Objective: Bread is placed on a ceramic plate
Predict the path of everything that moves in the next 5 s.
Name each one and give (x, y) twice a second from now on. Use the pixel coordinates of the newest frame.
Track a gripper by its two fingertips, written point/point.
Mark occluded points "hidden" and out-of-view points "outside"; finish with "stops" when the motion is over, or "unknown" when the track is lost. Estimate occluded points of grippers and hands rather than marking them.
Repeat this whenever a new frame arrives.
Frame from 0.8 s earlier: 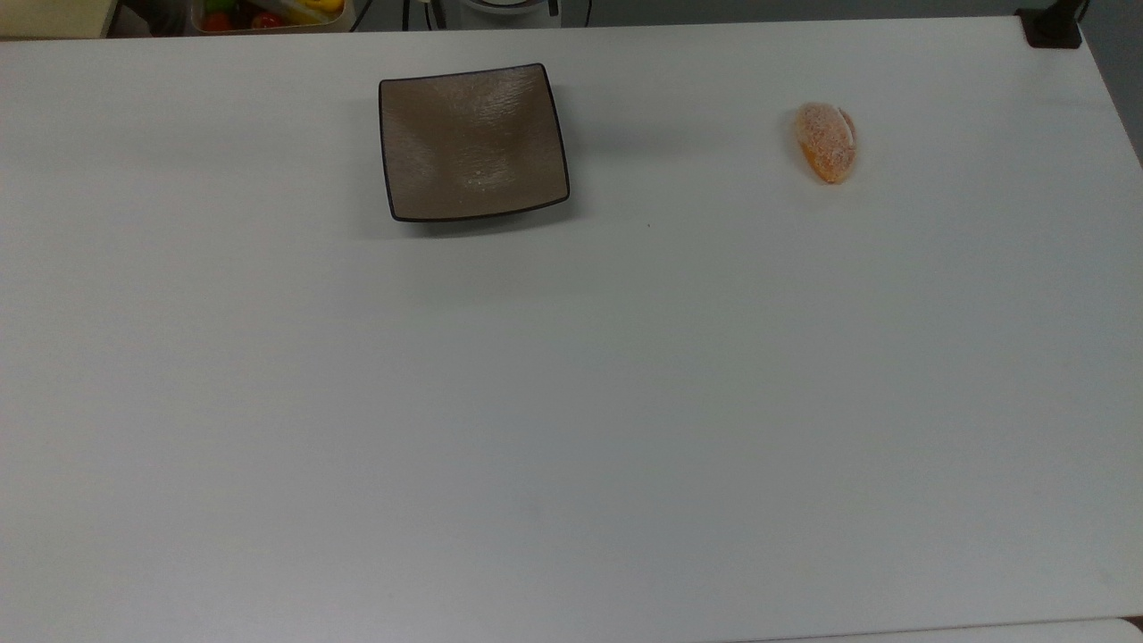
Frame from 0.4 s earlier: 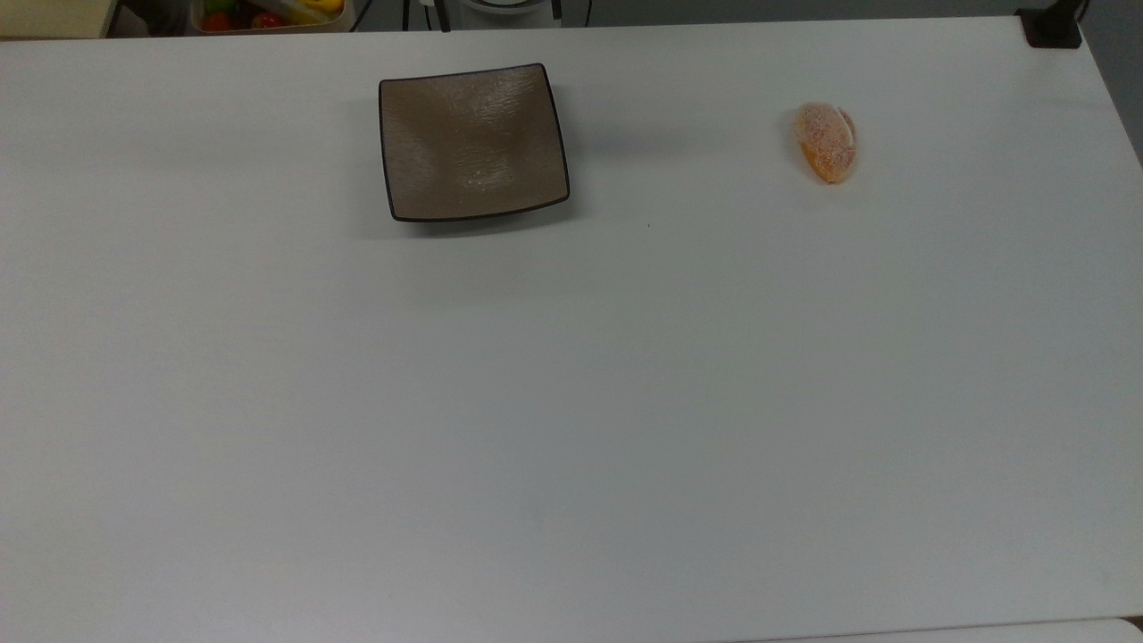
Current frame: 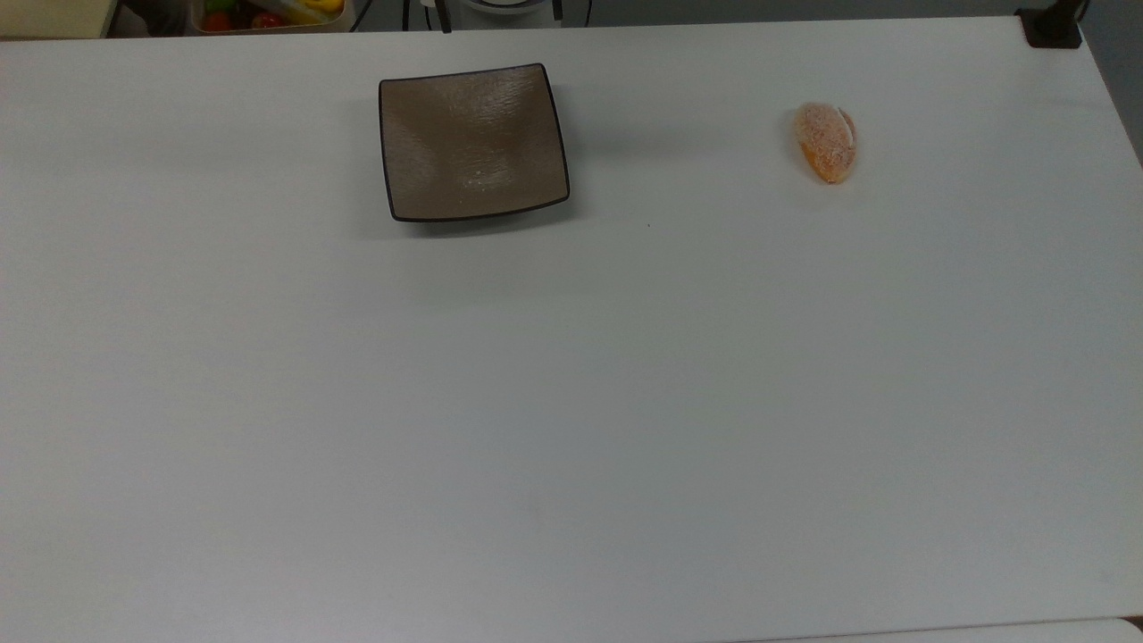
bread roll: (827, 143) (827, 143) (827, 143) (827, 143) (827, 143) (827, 143) (827, 143) (827, 143) (830, 145) (844, 134) (843, 73)
gripper: (449, 34)/(547, 23) (463, 38)/(560, 26) (601, 36)/(693, 10) outside (812, 57)/(887, 38) (820, 86)/(889, 71) (810, 117)/(877, 104) (803, 141)/(868, 129) (809, 148)/(850, 141) (829, 145)/(843, 143) (831, 84)/(849, 82)

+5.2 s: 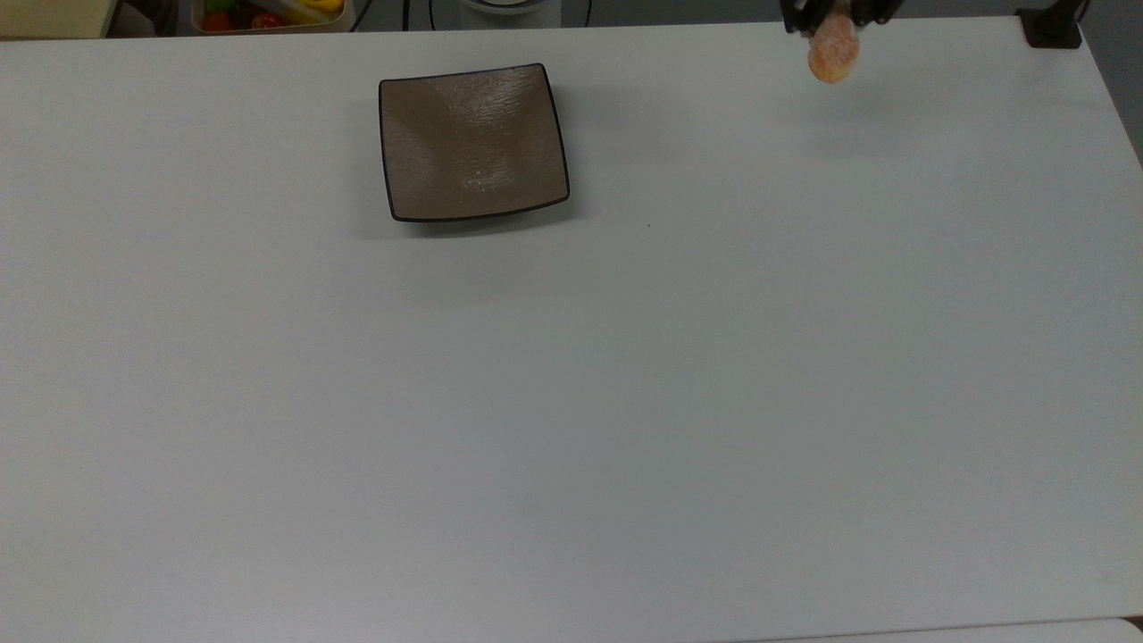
bread roll: (834, 43) (766, 3) (645, 0) (522, 2) (484, 73) (470, 132) (476, 162) stops
gripper: (813, 56)/(833, 54) (744, 8)/(768, 6) outside (511, 2)/(534, 2) (478, 70)/(502, 71) (462, 129)/(488, 128) (458, 158)/(502, 155) (448, 154)/(520, 148) (424, 70)/(512, 64) outside outside

